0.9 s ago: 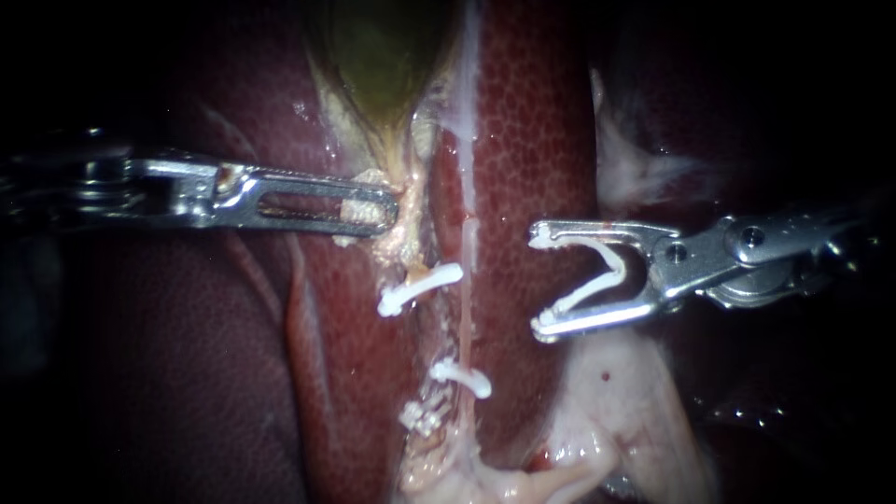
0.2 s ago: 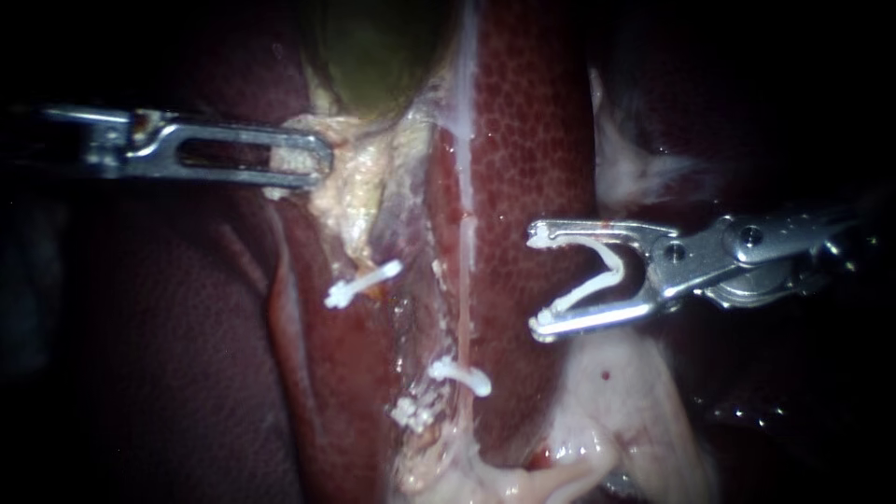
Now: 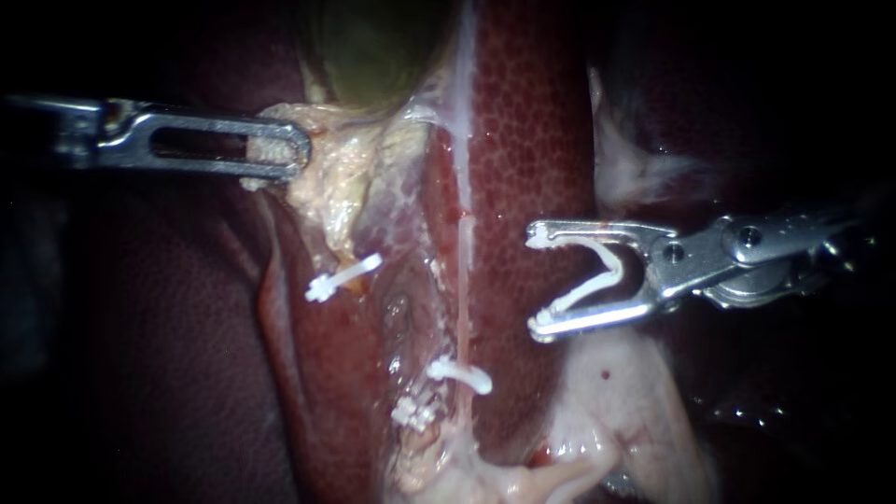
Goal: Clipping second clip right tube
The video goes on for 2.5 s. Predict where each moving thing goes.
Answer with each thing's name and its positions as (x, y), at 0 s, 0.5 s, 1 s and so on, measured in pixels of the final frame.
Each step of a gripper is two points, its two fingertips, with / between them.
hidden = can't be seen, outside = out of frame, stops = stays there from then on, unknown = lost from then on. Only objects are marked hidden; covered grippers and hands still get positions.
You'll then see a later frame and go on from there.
white surgical clip: (577, 276) (543, 304) (511, 333) (473, 350) (461, 350) (454, 357)
right gripper: (529, 228)/(532, 335) (500, 260)/(501, 357) (473, 300)/(470, 384) (435, 319)/(440, 393) (423, 323)/(424, 391) (416, 353)/(416, 372)

